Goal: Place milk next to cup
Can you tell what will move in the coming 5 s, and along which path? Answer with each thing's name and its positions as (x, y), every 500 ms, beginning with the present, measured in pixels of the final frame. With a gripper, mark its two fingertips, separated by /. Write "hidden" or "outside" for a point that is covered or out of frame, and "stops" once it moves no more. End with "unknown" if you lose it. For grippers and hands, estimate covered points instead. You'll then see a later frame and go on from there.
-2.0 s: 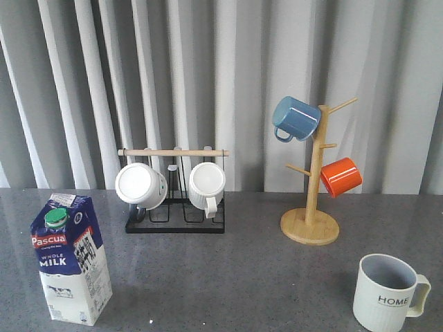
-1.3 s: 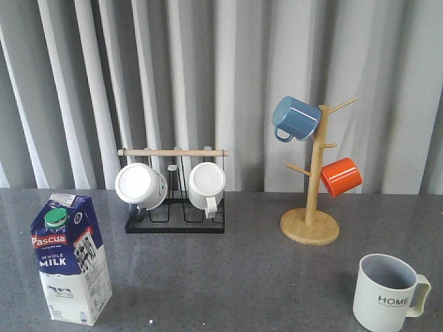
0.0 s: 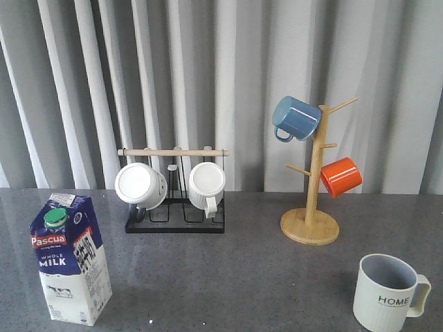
white HOME mug: (391, 293) (391, 293) (391, 293) (391, 293) (391, 293) (391, 293) (391, 293) (391, 293) (390, 293) (345, 278) (303, 270)
robot's right gripper: outside outside outside outside outside outside (437, 303)/outside (433, 300)/outside (423, 290)/outside (406, 270)/(408, 270) (311, 260)/(313, 259)

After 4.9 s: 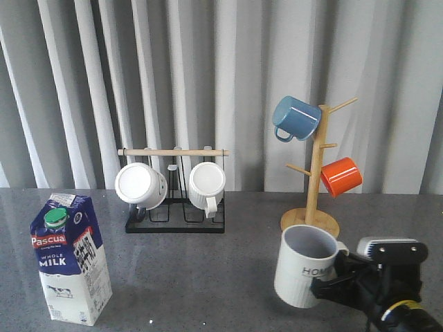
white HOME mug: (310, 266) (277, 284) (261, 293) stops
robot's left gripper: outside outside outside outside outside outside outside outside outside (15, 202)/(62, 201) (50, 219)/(91, 221)
robot's right gripper: (331, 252)/(332, 252) (289, 274)/(290, 274) (282, 283)/(295, 281) (291, 299)/(311, 294) (375, 231)/(399, 226) outside outside stops

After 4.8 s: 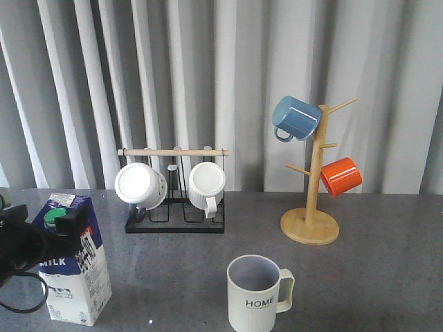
blue and white milk carton: (71, 259) (71, 259) (70, 258) (70, 258) (114, 259) (158, 260) (186, 263) (188, 268) stops
robot's left gripper: (43, 211)/(85, 213) (58, 231)/(98, 233) (69, 230)/(94, 231) (70, 230)/(95, 232) (60, 196)/(90, 190) (162, 205)/(192, 201) (177, 242)/(205, 239) (181, 241)/(209, 239) (180, 240)/(208, 238) (175, 245)/(215, 242) (166, 211)/(213, 205)

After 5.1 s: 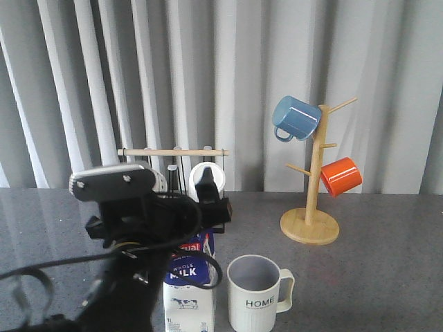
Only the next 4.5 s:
robot's left gripper: (152, 177)/(200, 169) (133, 107)/(133, 107) (226, 107)/(226, 107) (112, 199)/(112, 199) outside outside stops

